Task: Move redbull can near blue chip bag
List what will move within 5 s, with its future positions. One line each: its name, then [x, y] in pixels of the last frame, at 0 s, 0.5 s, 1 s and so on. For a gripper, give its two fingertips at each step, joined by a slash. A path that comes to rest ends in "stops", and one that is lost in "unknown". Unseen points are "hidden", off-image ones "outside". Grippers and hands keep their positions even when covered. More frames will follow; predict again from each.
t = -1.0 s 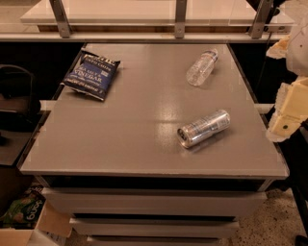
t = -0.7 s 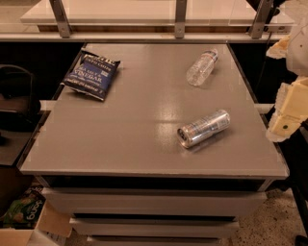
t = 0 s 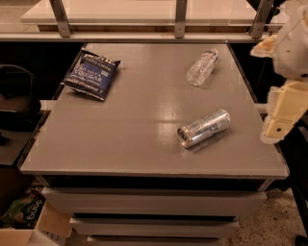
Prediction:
silver Red Bull can: [204, 129] [204, 129] [204, 129] [204, 129] [204, 129] [202, 127] [199, 123] [196, 117] [194, 107] [180, 89] [166, 80]
robot gripper: [268, 140]/[252, 53] [254, 144]/[228, 66] [241, 147]/[204, 80] [230, 147]/[190, 93] [222, 141]/[194, 105] [214, 135]/[198, 114] [211, 130]/[197, 112] [209, 124]/[195, 106] [206, 114]/[192, 96] [192, 96]/[179, 79] [177, 86]/[164, 71]

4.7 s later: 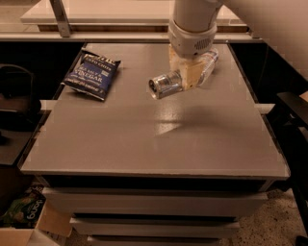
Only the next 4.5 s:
silver Red Bull can: [176, 83] [161, 79] [146, 76] [134, 74] [130, 75] [127, 76] [125, 75] [125, 76] [131, 79] [135, 81]
robot gripper: [188, 89]/[175, 74] [172, 85]/[159, 70] [156, 80]/[144, 66] [144, 77]/[131, 64] [140, 78]/[127, 65] [137, 79]/[124, 66] [135, 78]/[123, 66] [136, 79]/[120, 62] [142, 82]/[113, 53] [147, 84]/[109, 47]

